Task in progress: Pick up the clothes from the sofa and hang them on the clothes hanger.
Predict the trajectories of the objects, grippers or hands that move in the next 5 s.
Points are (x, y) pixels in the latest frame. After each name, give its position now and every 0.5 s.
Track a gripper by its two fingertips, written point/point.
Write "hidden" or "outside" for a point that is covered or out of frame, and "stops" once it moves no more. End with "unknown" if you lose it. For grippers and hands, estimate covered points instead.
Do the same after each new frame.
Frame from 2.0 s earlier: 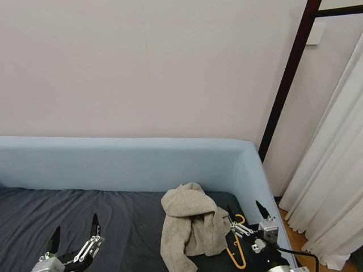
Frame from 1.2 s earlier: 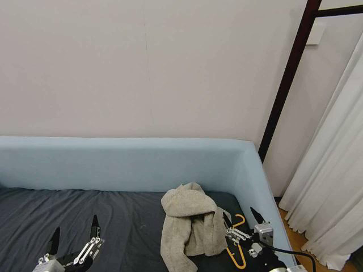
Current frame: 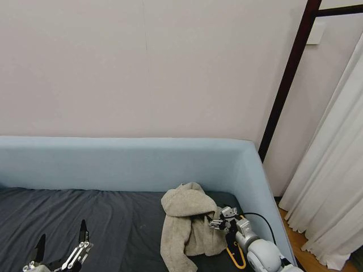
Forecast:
beige knit jacket: (192, 224) (192, 224) (192, 223) (193, 217) (201, 188) (211, 152) (206, 173) (193, 207) (187, 217) (184, 220) (181, 222)
robot's left gripper: (45, 237)/(81, 223) (45, 240)/(81, 225) (41, 241)/(78, 225) (43, 238)/(78, 223) (39, 237)/(75, 220) (35, 238)/(72, 220) (27, 238)/(65, 220) (6, 247)/(47, 227) stops
robot's right gripper: (223, 205)/(207, 214) (218, 202)/(208, 208) (213, 200)/(212, 201) (209, 172)/(209, 172) (224, 90)/(224, 90) (238, 25)/(238, 25) (202, 102)/(202, 102) (167, 191)/(167, 191) (152, 237)/(149, 239) (151, 244)/(134, 258) (168, 220)/(147, 232)

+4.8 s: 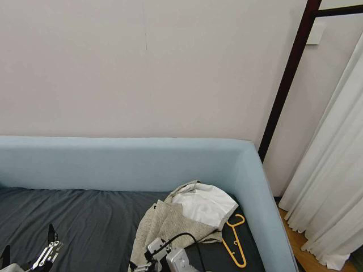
robot's left gripper: (9, 248)/(48, 227) (7, 251)/(47, 230) (5, 252)/(46, 231) (4, 255)/(45, 234) (7, 254)/(48, 233) (0, 255)/(44, 234) outside/(42, 233) outside/(42, 234) (4, 255)/(47, 234) (6, 254)/(48, 233) (2, 255)/(46, 233)
robot's right gripper: (155, 240)/(132, 259) (191, 211)/(174, 221) (204, 190)/(189, 199) (217, 190)/(202, 197) (235, 192)/(219, 192) (234, 194)/(220, 197) (235, 200)/(220, 203) (230, 204)/(222, 206) (233, 204)/(225, 204) (237, 212)/(222, 208) (234, 210)/(223, 206)

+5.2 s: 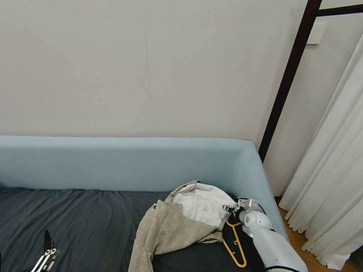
beige knit jacket: (181, 223) (181, 223) (179, 220) (196, 184) (193, 205) (192, 223) (194, 230) stops
robot's left gripper: outside/(44, 234) outside/(43, 234) (1, 252)/(44, 231) (2, 247)/(45, 226) outside/(43, 225) outside/(42, 224) (1, 244)/(44, 224) (4, 244)/(46, 224) (6, 245)/(47, 225) (3, 246)/(46, 226) outside/(41, 229)
robot's right gripper: (233, 209)/(225, 206) (231, 208)/(231, 208) (223, 168)/(223, 168) (215, 92)/(215, 92) (190, 146)/(190, 146) (200, 254)/(200, 254) outside outside (192, 246)/(187, 269) (190, 209)/(178, 228) (180, 200)/(169, 216)

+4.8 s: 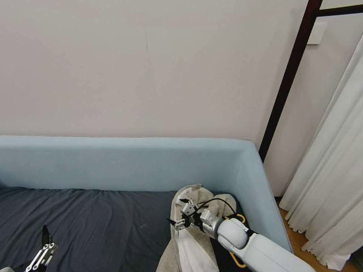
beige knit jacket: (193, 231) (193, 231) (193, 231) (193, 231) (192, 230) (188, 219) (181, 193) (175, 170) (173, 173) (172, 191) (172, 208)
robot's left gripper: outside/(42, 228) outside/(40, 231) outside/(38, 231) outside/(39, 231) outside/(41, 229) (2, 245)/(46, 225) outside/(40, 226) outside/(37, 225) outside/(34, 226) outside/(39, 228) (37, 255)/(70, 240)
robot's right gripper: (180, 201)/(169, 218) (185, 199)/(175, 213) (184, 204)/(174, 218) (181, 208)/(177, 214) (181, 202)/(181, 202) (181, 171)/(181, 171) (179, 116)/(179, 116) (177, 70)/(177, 71) (169, 45)/(169, 45) (158, 98)/(158, 98) (187, 149)/(187, 149)

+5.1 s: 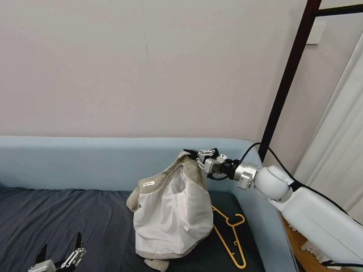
beige knit jacket: (172, 212) (169, 211) (167, 209) (167, 209) (167, 210) (166, 210) (167, 210) (167, 209) (170, 198) (164, 175) (166, 203)
robot's left gripper: (46, 247)/(77, 235) (70, 212)/(93, 215) (89, 200)/(108, 206) (115, 192)/(131, 200) (129, 182)/(140, 195) (138, 180)/(144, 196) (143, 187)/(145, 195) (137, 189)/(137, 189) (129, 181)/(129, 181) (109, 138)/(109, 138) (131, 203)/(131, 203)
robot's right gripper: (186, 151)/(186, 151) (166, 145)/(166, 145) (166, 137)/(166, 137) (168, 138)/(168, 138) (165, 141)/(165, 141) (163, 144)/(162, 144) (163, 143)/(163, 143) (168, 140)/(168, 140) (177, 125)/(177, 125) (201, 78)/(201, 78) (187, 134)/(187, 134)

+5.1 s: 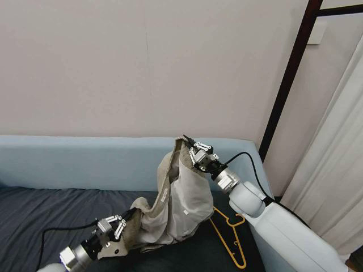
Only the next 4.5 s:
beige knit jacket: (167, 211) (162, 210) (162, 207) (163, 206) (162, 206) (164, 206) (148, 183) (137, 169) (145, 185) (146, 217)
robot's left gripper: (134, 209)/(134, 209) (128, 243)/(134, 248) (119, 233)/(133, 246) (127, 234)/(140, 249) (133, 236)/(141, 243) (135, 236)/(135, 237) (98, 181)/(98, 181) (31, 101)/(31, 101) (61, 137)/(61, 137) (76, 195)/(76, 195)
robot's right gripper: (184, 137)/(184, 138) (174, 140)/(174, 140) (174, 137)/(174, 137) (176, 134)/(176, 134) (175, 131)/(175, 131) (180, 131)/(180, 131) (200, 114)/(199, 114) (226, 72)/(226, 72) (210, 121)/(210, 121) (198, 185)/(198, 185)

